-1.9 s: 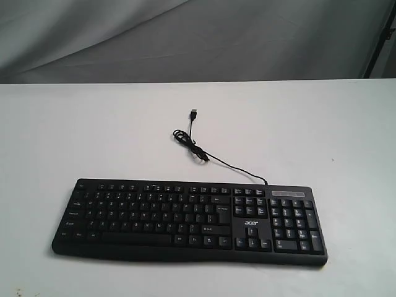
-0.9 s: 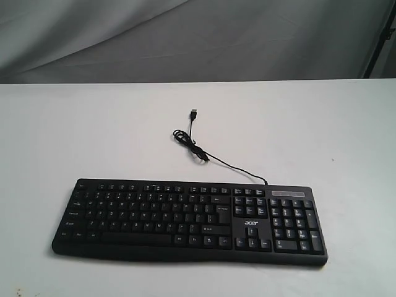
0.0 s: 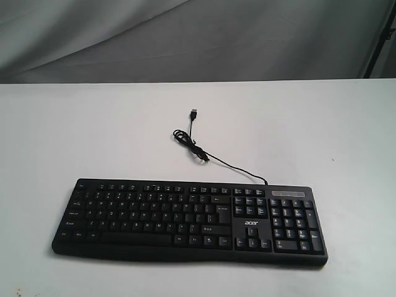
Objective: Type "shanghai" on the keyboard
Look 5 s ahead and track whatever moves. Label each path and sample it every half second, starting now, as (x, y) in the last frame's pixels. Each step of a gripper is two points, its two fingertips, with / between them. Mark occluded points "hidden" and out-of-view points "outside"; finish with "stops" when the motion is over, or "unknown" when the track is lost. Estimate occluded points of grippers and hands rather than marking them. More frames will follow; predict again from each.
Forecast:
robot's right gripper: outside outside (210, 97)/(210, 97) (116, 178)/(116, 178) (87, 206)/(87, 206) (94, 210)/(94, 210) (95, 215)/(95, 215) (133, 209)/(133, 209) (136, 211)/(136, 211) (138, 213)/(138, 213) (138, 216)/(138, 216)

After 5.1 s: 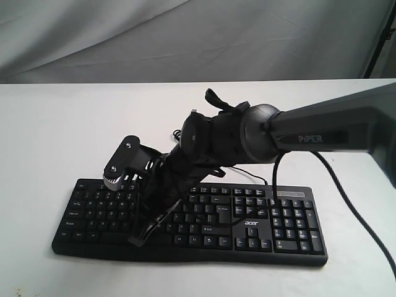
robot's right gripper: (137, 213)/(137, 213) (78, 207)/(78, 207) (83, 214)/(83, 214) (83, 198)/(83, 198) (135, 219)/(135, 219) (139, 221)/(139, 221) (140, 225)/(140, 225) (136, 222)/(136, 222) (127, 211)/(127, 211) stops

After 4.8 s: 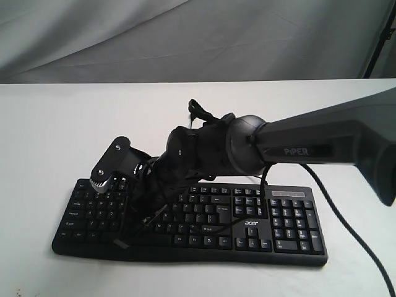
robot's right gripper: (128, 212)/(128, 212) (127, 200)/(127, 200) (136, 205)/(136, 205) (138, 215)/(138, 215) (128, 202)/(128, 202) (79, 205)/(79, 205) (82, 212)/(82, 212) (80, 198)/(80, 198) (153, 205)/(153, 205) (156, 201)/(156, 201) (161, 206)/(161, 206)

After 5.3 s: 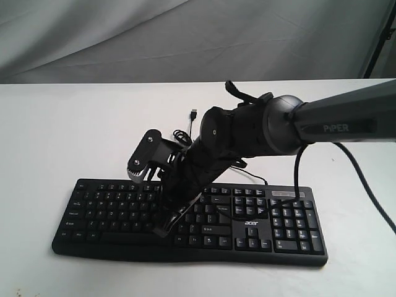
robot's right gripper: (160, 206)/(160, 206) (156, 194)/(156, 194) (152, 145)/(152, 145) (149, 113)/(149, 113) (185, 49)/(185, 49) (356, 20)/(356, 20) outside stops

